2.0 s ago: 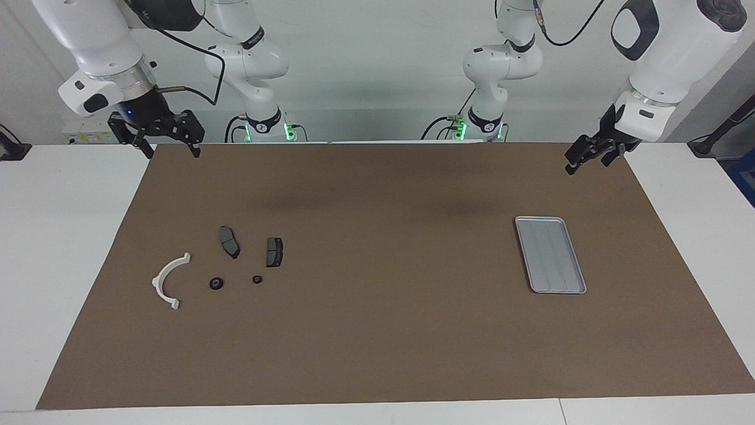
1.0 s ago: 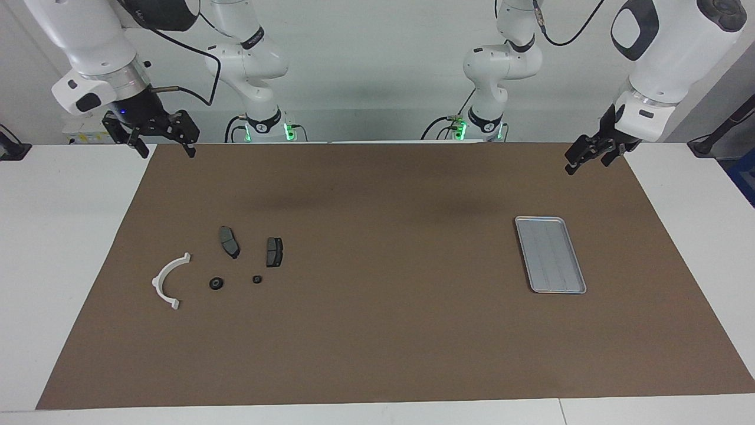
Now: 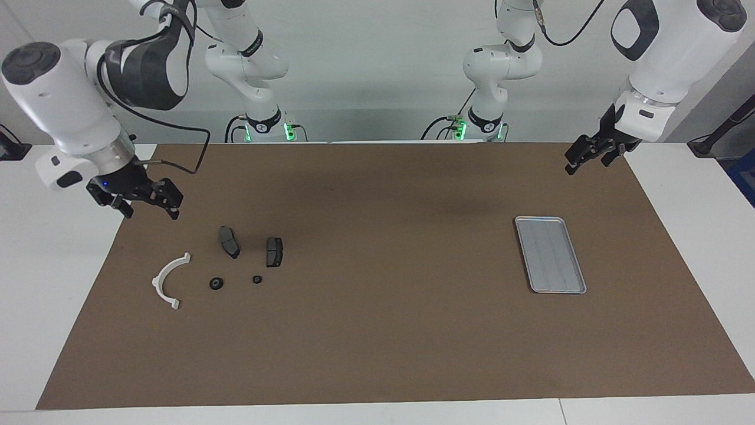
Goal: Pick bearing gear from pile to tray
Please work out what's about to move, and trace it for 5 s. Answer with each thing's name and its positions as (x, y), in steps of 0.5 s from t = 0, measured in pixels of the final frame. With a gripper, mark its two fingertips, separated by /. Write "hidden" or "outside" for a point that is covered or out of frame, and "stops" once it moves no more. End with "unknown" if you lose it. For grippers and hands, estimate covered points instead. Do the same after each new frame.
larger black bearing gear: (216, 283) (216, 283) (216, 283) (216, 283) (216, 283) (216, 283) (216, 283) (216, 283) (216, 283) (216, 283) (253, 268)
robot's right gripper: (131, 209)/(173, 210) (150, 285)/(191, 285) (171, 292)/(209, 291) (180, 297)/(217, 296) (196, 294)/(231, 292) (198, 287)/(232, 284) (201, 287)/(233, 284) (203, 286)/(232, 283) (213, 285)/(225, 284) (210, 285)/(223, 284) (259, 266)/(274, 264)

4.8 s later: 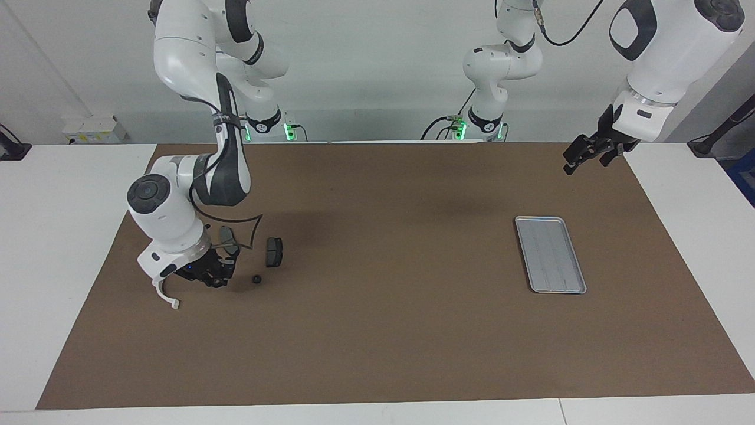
larger black bearing gear: (216, 282) (299, 251) (381, 220) (389, 233) (395, 247) (396, 252) (396, 255) stops
robot's left gripper: (569, 171)/(603, 163) (569, 172)/(602, 163) (561, 179)/(590, 167) (559, 180)/(589, 168) (557, 183)/(584, 170) (552, 189)/(578, 175) (539, 196)/(565, 182) (537, 200)/(562, 186) (533, 202)/(557, 187) (507, 210)/(532, 194) (420, 240)/(446, 224)
robot's right gripper: (224, 278)/(238, 277) (318, 249)/(332, 244) (377, 223)/(389, 217) (394, 240)/(406, 234) (392, 251)/(403, 246) (394, 255)/(405, 250) (394, 260)/(404, 254) (396, 261)/(406, 256) (388, 265)/(413, 251) (359, 257)/(391, 244) (237, 257)/(279, 248)

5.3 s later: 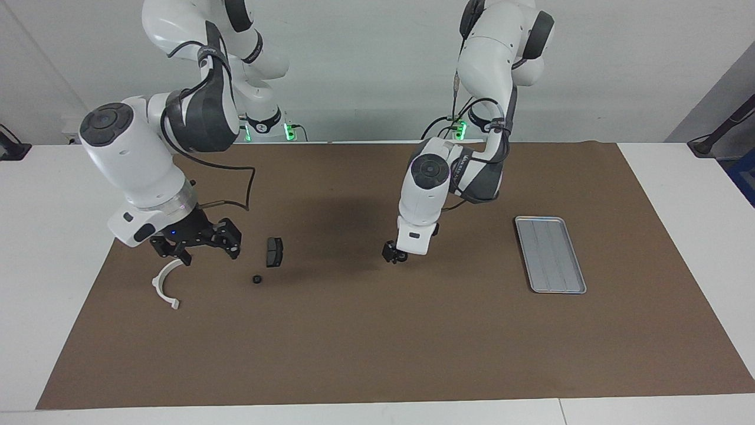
larger black bearing gear: (401, 256) (401, 256) (401, 256) (401, 256) (402, 256) (428, 250) (485, 245) (539, 241) stops
robot's left gripper: (395, 260)/(422, 245) (396, 264)/(419, 250) (393, 265)/(413, 253) (391, 264)/(411, 251) (395, 261)/(405, 255) (432, 253)/(440, 246) (502, 238)/(512, 232) (537, 243)/(547, 239) stops
robot's right gripper: (192, 262)/(234, 256) (179, 265)/(220, 264) (200, 278)/(237, 279) (238, 276)/(274, 275) (230, 278)/(266, 277) (235, 276)/(269, 274) (233, 279)/(267, 277) (237, 279)/(271, 277) (238, 282)/(271, 280) (244, 283)/(267, 281) (250, 283)/(259, 283)

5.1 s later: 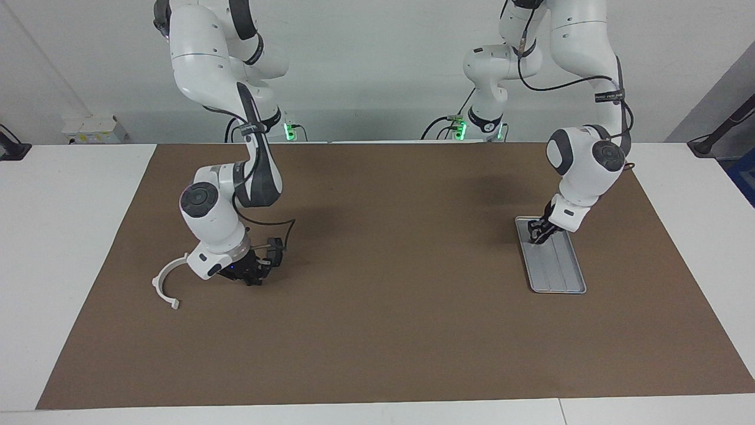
smaller black bearing gear: (257, 280) (262, 279) (330, 249) (383, 238) (398, 249) (397, 258) (395, 262) stops
robot's left gripper: (535, 240)/(544, 238) (531, 241)/(553, 236) (529, 240)/(556, 232) (499, 243)/(523, 231) (508, 242)/(518, 237) (502, 245)/(526, 232) (500, 246)/(524, 233) (498, 246)/(522, 233) (490, 248)/(511, 235) (459, 256)/(479, 243) (398, 267)/(418, 253)
robot's right gripper: (250, 283)/(259, 283) (264, 278)/(273, 276) (320, 253)/(330, 251) (383, 236)/(391, 235) (392, 253)/(401, 251) (393, 263)/(401, 261) (392, 266)/(399, 264) (388, 270)/(399, 267) (387, 269)/(404, 265) (353, 263)/(377, 262) (263, 256)/(291, 255)

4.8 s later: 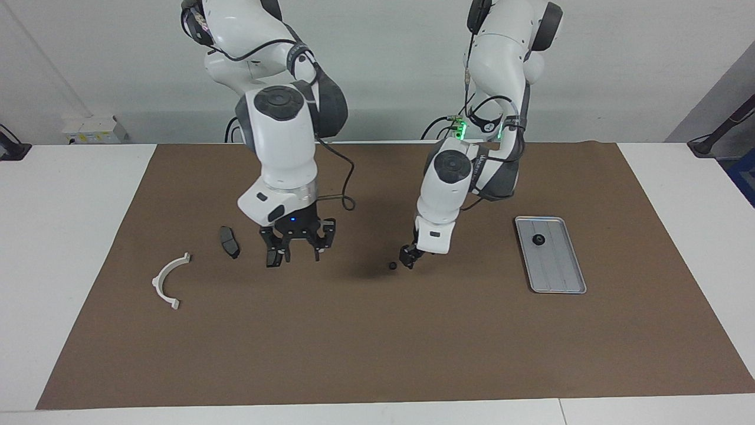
smaller black bearing gear: (392, 266) (392, 266) (392, 266) (388, 268) (386, 268) (405, 267) (480, 266) (544, 263) (554, 267) (559, 264) (559, 264)
robot's left gripper: (413, 267)/(434, 253) (389, 275)/(406, 263) (390, 274)/(404, 265) (387, 273)/(400, 264) (389, 271)/(396, 266) (412, 270)/(417, 265) (487, 269)/(493, 264) (548, 266)/(555, 262) (556, 271)/(562, 268) (559, 267)/(566, 264) (554, 269)/(568, 262)
robot's right gripper: (293, 259)/(319, 259) (196, 230)/(226, 229) (151, 200)/(190, 203) (151, 173)/(194, 177) (140, 169)/(186, 171) (142, 169)/(188, 170) (150, 165)/(195, 165) (155, 162)/(200, 161) stops

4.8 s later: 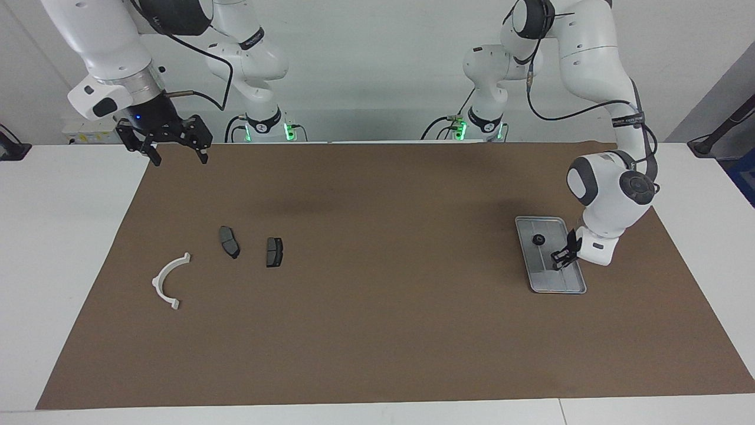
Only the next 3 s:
robot's left gripper: (557, 268)/(565, 264) (554, 265)/(580, 254) (571, 218)/(599, 207) (576, 178)/(605, 168) (579, 179)/(608, 168) (583, 182)/(614, 174) (585, 183)/(618, 175)

